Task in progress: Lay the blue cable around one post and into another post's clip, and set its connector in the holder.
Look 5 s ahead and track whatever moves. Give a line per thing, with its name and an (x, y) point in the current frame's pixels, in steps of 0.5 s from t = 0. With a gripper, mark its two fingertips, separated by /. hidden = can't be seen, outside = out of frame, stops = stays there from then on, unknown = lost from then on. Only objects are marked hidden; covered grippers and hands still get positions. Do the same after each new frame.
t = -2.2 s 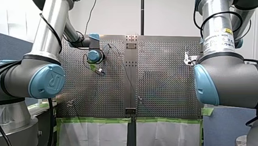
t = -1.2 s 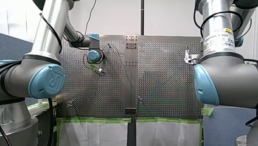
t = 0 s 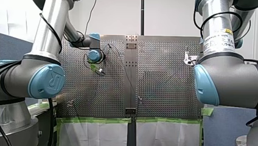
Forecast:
left gripper: (104, 55)/(105, 58) (106, 55)/(105, 59) (108, 53)/(108, 58) (107, 49)/(107, 56) (105, 41)/(105, 49) (105, 29)/(105, 40) (108, 24)/(107, 36) (108, 20)/(107, 33) (109, 21)/(108, 35) (109, 26)/(108, 40) (109, 27)/(107, 42)

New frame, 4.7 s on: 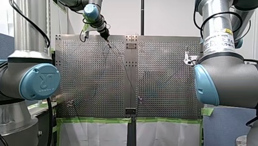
left gripper: (109, 27)/(108, 42) (108, 27)/(107, 42) (108, 27)/(105, 42) (107, 27)/(104, 42) (107, 27)/(104, 42) (110, 38)/(107, 49) (113, 48)/(111, 57) (114, 58)/(114, 66) (113, 65)/(113, 74) (111, 71)/(111, 80) (109, 76)/(108, 85)

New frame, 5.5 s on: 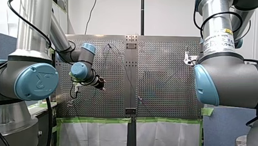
left gripper: (105, 81)/(104, 90) (102, 85)/(101, 95) (104, 79)/(104, 88) (104, 74)/(105, 84) (104, 70)/(105, 80) (103, 68)/(105, 77) stops

